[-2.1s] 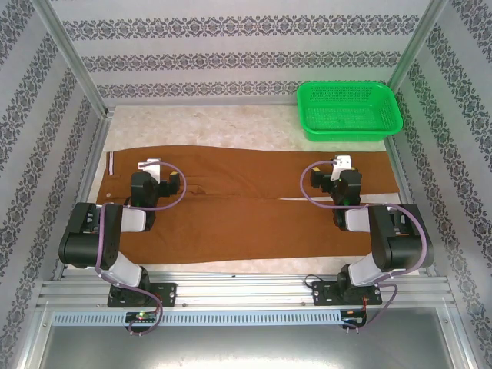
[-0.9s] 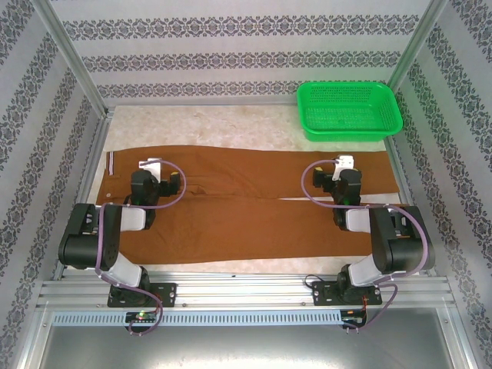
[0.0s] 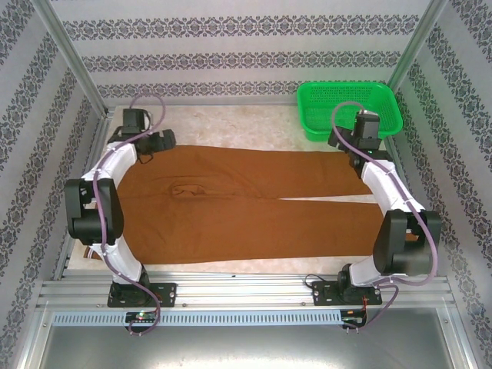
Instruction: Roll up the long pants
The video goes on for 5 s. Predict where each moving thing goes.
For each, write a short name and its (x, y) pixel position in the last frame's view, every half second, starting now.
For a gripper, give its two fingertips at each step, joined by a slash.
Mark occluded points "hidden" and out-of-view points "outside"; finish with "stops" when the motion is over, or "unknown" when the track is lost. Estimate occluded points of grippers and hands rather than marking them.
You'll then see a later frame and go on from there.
robot's left gripper: (145, 146)/(170, 140) (105, 154)/(125, 139) (97, 165)/(112, 148) (104, 160)/(118, 147) (118, 153)/(118, 153) (115, 159)/(115, 159) (114, 159)/(114, 159) (110, 162)/(110, 162) (112, 159)/(112, 159) (114, 159)/(114, 159) (117, 158)/(117, 158)
robot's right gripper: (338, 133)/(365, 142) (337, 144)/(361, 155) (330, 141)/(355, 151) (325, 135)/(350, 144) (326, 135)/(351, 144) (352, 142)/(374, 157) (372, 149)/(392, 166) (380, 160)/(397, 177) (383, 169)/(383, 170) (379, 185)/(388, 194) (382, 176)/(399, 193)

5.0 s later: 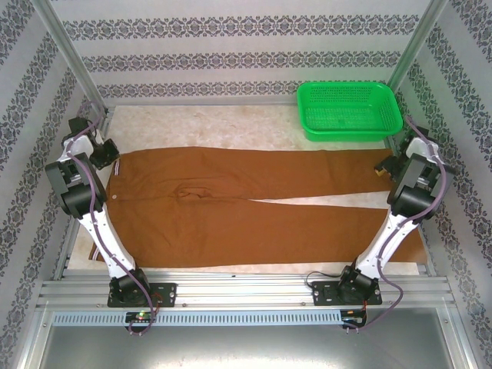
brown long pants: (238, 208) (238, 210) (239, 211) (239, 212) (240, 214) (238, 208) (234, 196) (230, 185) (225, 165) (224, 164) (225, 174)
robot's left gripper: (117, 158)/(117, 158) (118, 158)/(119, 158) (115, 159)/(115, 159) (116, 158)/(116, 158) (122, 156)/(122, 156) (107, 148)/(108, 148) (93, 124)/(93, 124) (85, 122)/(85, 122) (77, 107)/(77, 107) (72, 99)/(72, 99) (77, 125)/(77, 125)
robot's right gripper: (382, 176)/(399, 193) (385, 188)/(385, 189) (376, 189)/(394, 207) (383, 171)/(399, 189) (393, 178)/(393, 178) (380, 158)/(381, 159) (388, 129)/(389, 130) (392, 134)/(393, 135) (397, 83)/(398, 84) (396, 81)/(397, 82) (396, 118)/(397, 119)

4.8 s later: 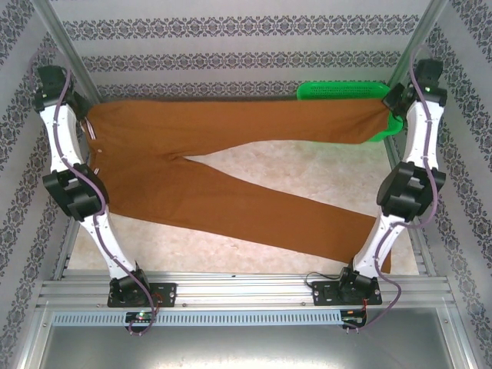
brown long pants: (223, 168) (229, 183) (231, 198) (230, 202) stops
robot's left gripper: (77, 115)/(77, 115) (81, 137)/(81, 137) (83, 157)/(83, 157) (80, 179)/(82, 177) (56, 191)/(59, 175) (87, 160)/(95, 146) (108, 165)/(119, 154) (113, 159)/(121, 151) (121, 162)/(128, 155) (124, 163)/(131, 156) (127, 160)/(134, 153)
robot's right gripper: (392, 104)/(393, 105) (397, 140)/(398, 141) (388, 186)/(389, 188) (395, 203)/(397, 206) (400, 199)/(409, 227) (391, 169)/(405, 195) (362, 166)/(379, 186) (373, 180)/(374, 182) (356, 172)/(356, 172) (323, 224)/(324, 224) (322, 210)/(323, 211)

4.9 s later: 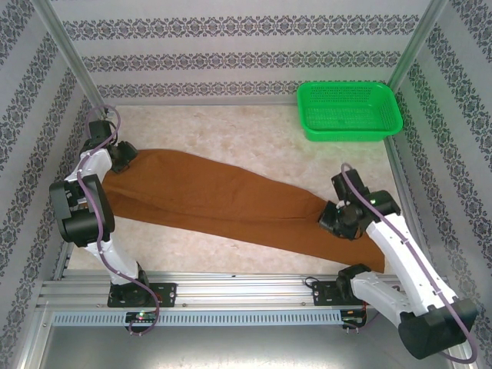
brown long pants: (229, 203) (229, 203) (232, 199) (235, 194) (235, 193) (234, 193) (234, 193) (234, 193) (235, 193) (237, 192) (229, 187)
robot's left gripper: (126, 161)/(133, 154) (133, 159)/(141, 153) (158, 172)/(165, 167) (162, 171)/(169, 166) (145, 142)/(156, 135) (124, 183)/(136, 172) (120, 183)/(131, 171) (108, 195)/(120, 181) (118, 192)/(123, 186) (116, 173)/(116, 173) (110, 152)/(110, 151)
robot's right gripper: (324, 227)/(325, 227) (285, 204)/(285, 204) (280, 210)/(280, 211) (285, 189)/(285, 189) (303, 152)/(305, 153) (328, 176)/(345, 190) (340, 175)/(353, 191) (338, 174)/(350, 191) (343, 178)/(348, 186) (354, 167)/(354, 167) (360, 151)/(360, 152)

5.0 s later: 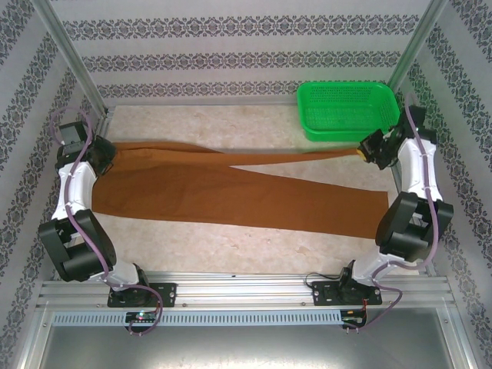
brown long pants: (229, 187) (235, 194) (234, 203) (231, 202) (232, 206) (234, 210) (234, 210) (234, 210) (232, 206) stops
robot's left gripper: (110, 152)/(110, 151) (115, 177)/(115, 176) (110, 187)/(111, 187) (107, 160)/(107, 159) (102, 184)/(102, 184) (99, 210)/(107, 197) (87, 184)/(94, 171) (118, 211)/(118, 211) (117, 209)/(118, 209) (118, 198)/(118, 198) (114, 184)/(114, 184)
robot's right gripper: (360, 152)/(360, 153) (351, 203)/(351, 203) (358, 214)/(358, 214) (367, 185)/(367, 185) (360, 214)/(360, 215) (350, 212)/(360, 231) (349, 204)/(358, 220) (348, 214)/(349, 215) (348, 206)/(348, 207) (357, 187)/(357, 187) (332, 216)/(332, 216)

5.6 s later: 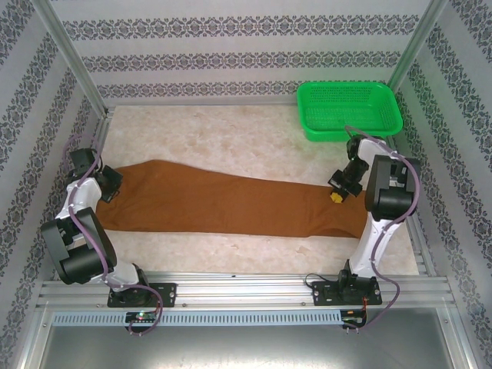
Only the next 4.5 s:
brown long pants: (231, 204) (231, 201) (231, 198) (233, 198) (234, 198) (234, 198) (235, 198) (237, 200) (228, 199) (211, 196)
robot's left gripper: (117, 184)/(117, 183) (121, 186)/(123, 184) (130, 184)/(133, 181) (143, 167)/(146, 164) (148, 170)/(151, 167) (148, 170)/(152, 167) (155, 172)/(158, 169) (158, 166)/(161, 164) (161, 167)/(164, 165) (152, 169)/(156, 165)
robot's right gripper: (336, 201)/(336, 201) (351, 170)/(351, 171) (371, 179)/(389, 193) (373, 193)/(380, 199) (383, 187)/(383, 188) (378, 184)/(397, 200) (379, 204)/(399, 223) (387, 212)/(398, 231) (387, 209)/(388, 210) (294, 159)/(296, 160)

